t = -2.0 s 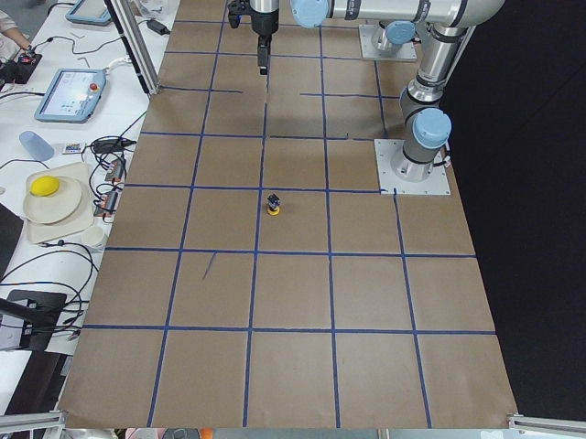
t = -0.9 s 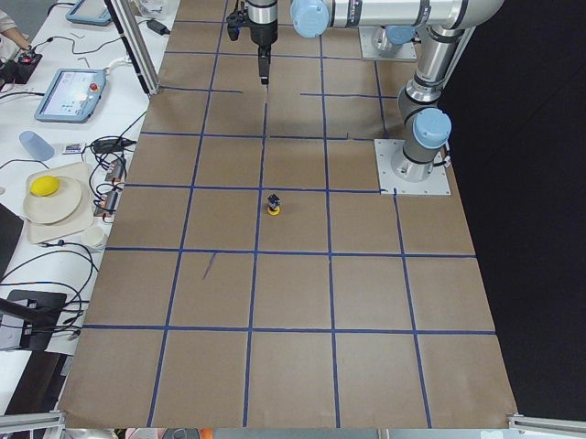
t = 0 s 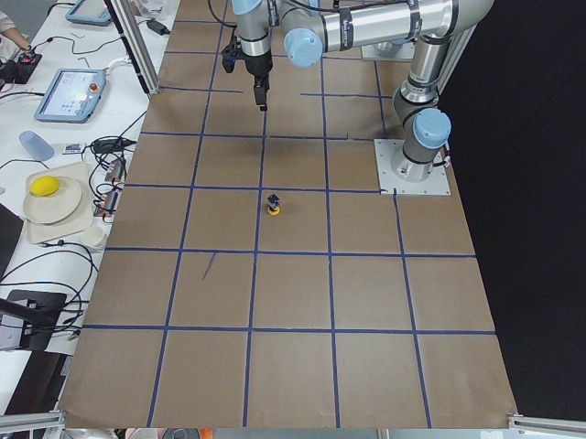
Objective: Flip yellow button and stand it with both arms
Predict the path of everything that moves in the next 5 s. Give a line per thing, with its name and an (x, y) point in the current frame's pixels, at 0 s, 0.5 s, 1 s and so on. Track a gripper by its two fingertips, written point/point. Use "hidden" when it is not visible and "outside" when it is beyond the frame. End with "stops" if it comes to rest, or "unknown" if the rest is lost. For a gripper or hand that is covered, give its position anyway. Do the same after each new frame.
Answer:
yellow push button with black body: (273, 205) (273, 205) (273, 205) (273, 205) (273, 205) (272, 205) (267, 200) (268, 166) (274, 117) hidden (277, 4)
robot's left gripper: (264, 109)/(266, 90) (261, 155)/(263, 133) (268, 191)/(274, 168) (272, 207)/(287, 188) (271, 208)/(288, 193) (269, 207)/(284, 196) (262, 197)/(269, 192) (262, 173)/(269, 168) (269, 115)/(275, 108) (274, 56)/(276, 46) (276, 16)/(277, 6)

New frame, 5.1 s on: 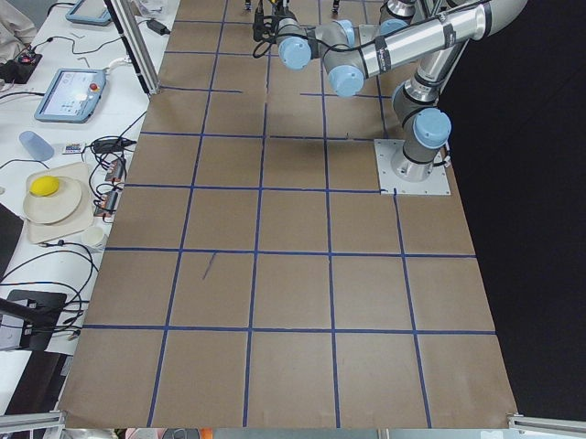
robot's left gripper: (276, 12)/(277, 1) outside outside outside outside outside outside (281, 3)/outside (281, 17)/outside (281, 52)/(281, 23) (271, 78)/(270, 52)

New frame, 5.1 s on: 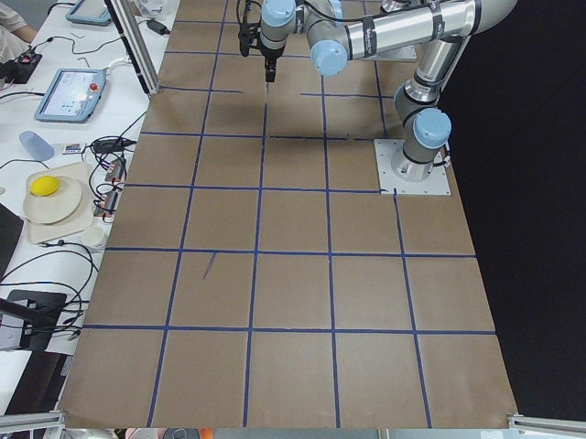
robot's right gripper: outside outside outside outside outside outside (290, 1)/outside (290, 1)/outside outside outside outside

